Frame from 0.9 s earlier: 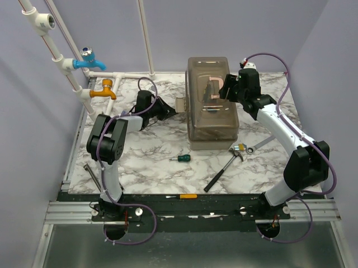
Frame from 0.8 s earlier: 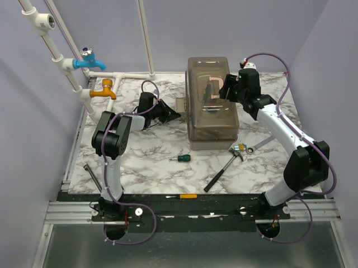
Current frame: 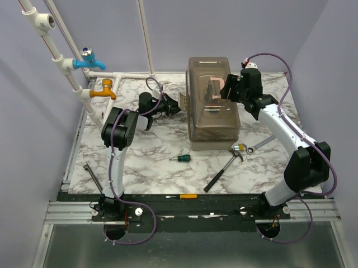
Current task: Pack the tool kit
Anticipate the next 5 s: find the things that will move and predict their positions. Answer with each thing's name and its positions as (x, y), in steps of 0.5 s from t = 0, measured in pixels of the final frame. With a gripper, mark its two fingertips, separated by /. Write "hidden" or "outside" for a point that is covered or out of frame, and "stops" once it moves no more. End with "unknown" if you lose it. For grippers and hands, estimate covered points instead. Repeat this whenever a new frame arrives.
robot's left gripper: (186, 105)/(186, 105) (187, 107)/(187, 107) (184, 105)/(184, 105) (182, 109)/(182, 109) (181, 112)/(181, 112) (188, 117)/(188, 117) (181, 101)/(183, 101) (146, 117)/(165, 116) (119, 131)/(138, 126) (113, 126)/(131, 122) (105, 122)/(124, 118)
robot's right gripper: (221, 92)/(234, 94) (220, 93)/(233, 95) (221, 93)/(233, 95) (221, 93)/(233, 95) (221, 93)/(233, 95) (221, 93)/(233, 95) (219, 92)/(237, 95) (251, 100)/(271, 109) (261, 116)/(277, 127) (252, 121)/(269, 127) (246, 125)/(263, 128)

